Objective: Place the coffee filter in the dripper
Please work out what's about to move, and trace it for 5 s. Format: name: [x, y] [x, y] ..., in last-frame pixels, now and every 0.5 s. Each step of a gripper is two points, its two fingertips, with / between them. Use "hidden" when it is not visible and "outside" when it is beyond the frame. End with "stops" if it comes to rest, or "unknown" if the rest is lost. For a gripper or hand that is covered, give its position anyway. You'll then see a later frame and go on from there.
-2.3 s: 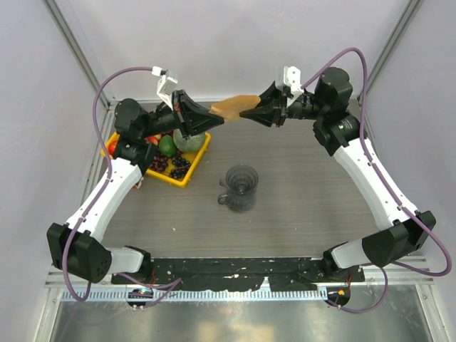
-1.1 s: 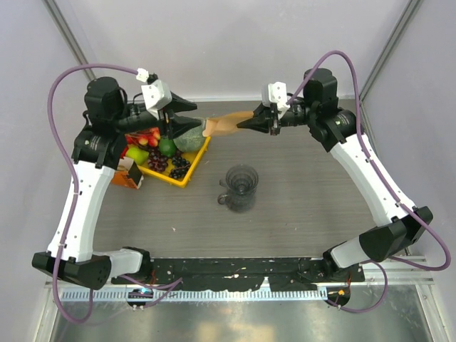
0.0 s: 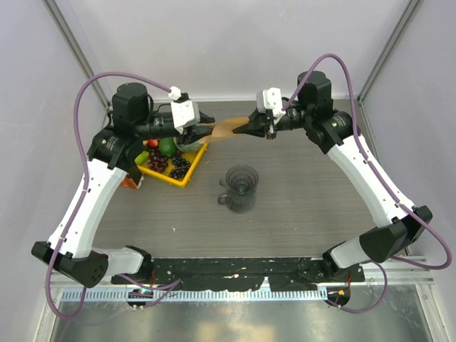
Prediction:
brown paper coffee filter: [223, 130] [219, 122] [221, 94] [223, 92] [223, 95] [223, 100] [226, 107] [230, 111] [231, 116] [232, 121] [231, 129]
robot's left gripper: [215, 121]/[217, 130] [217, 122]/[217, 122] [216, 96]/[217, 96] [220, 100]/[220, 100] [219, 103]/[219, 103] [218, 103]/[220, 104] [211, 102]/[221, 111] [189, 100]/[198, 130] [213, 115]/[215, 136] [218, 126]/[219, 130] [197, 107]/[203, 130]
robot's right gripper: [233, 131]/[233, 130] [236, 138]/[236, 106] [227, 122]/[237, 91] [225, 111]/[236, 79] [228, 111]/[232, 94] [229, 110]/[232, 97] [232, 114]/[233, 104] [236, 119]/[236, 116] [235, 129]/[234, 127] [235, 129]/[235, 128] [236, 136]/[236, 132]

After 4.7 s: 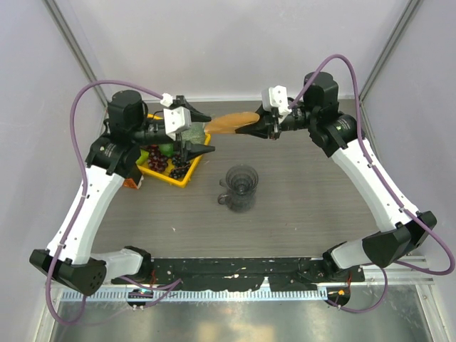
brown paper coffee filter: [232, 123] [230, 132] [231, 133] [230, 135] [229, 136] [226, 137] [226, 128] [228, 110] [228, 104] [226, 112] [226, 128]
robot's left gripper: [211, 120]/[215, 147] [204, 104]/[209, 126] [215, 113]/[218, 128] [214, 119]/[217, 137] [205, 123]/[208, 138] [220, 130]/[221, 137] [223, 119]/[223, 119] [226, 107]/[226, 107] [225, 106]/[225, 106] [223, 105]/[223, 105] [224, 123]/[224, 123]
robot's right gripper: [235, 131]/[235, 129] [235, 137]/[235, 133] [234, 137]/[234, 135] [235, 138]/[234, 134] [234, 139]/[234, 134] [233, 141]/[232, 135] [238, 145]/[241, 113] [230, 120]/[242, 90] [234, 114]/[240, 98] [239, 122]/[251, 92] [256, 131]/[262, 114]

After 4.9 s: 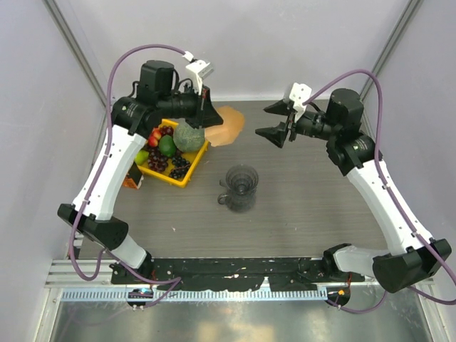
brown paper coffee filter: [224, 126] [234, 139] [237, 159] [240, 170] [241, 175] stops
robot's left gripper: [223, 120]/[223, 120] [232, 138]/[232, 138] [236, 159]/[236, 159] [234, 167]/[238, 170] [210, 167]/[213, 170] [226, 171]/[226, 172] [228, 170]/[228, 170] [227, 174]/[227, 174] [226, 174]/[227, 175] [224, 171]/[224, 172] [199, 139]/[201, 141]
robot's right gripper: [256, 131]/[264, 110] [261, 129]/[266, 118] [274, 131]/[280, 121] [275, 136]/[281, 127] [262, 159]/[265, 150] [249, 179]/[251, 171] [248, 185]/[249, 177] [248, 187]/[249, 179] [247, 188]/[248, 180] [245, 188]/[246, 176] [250, 154]/[255, 141]

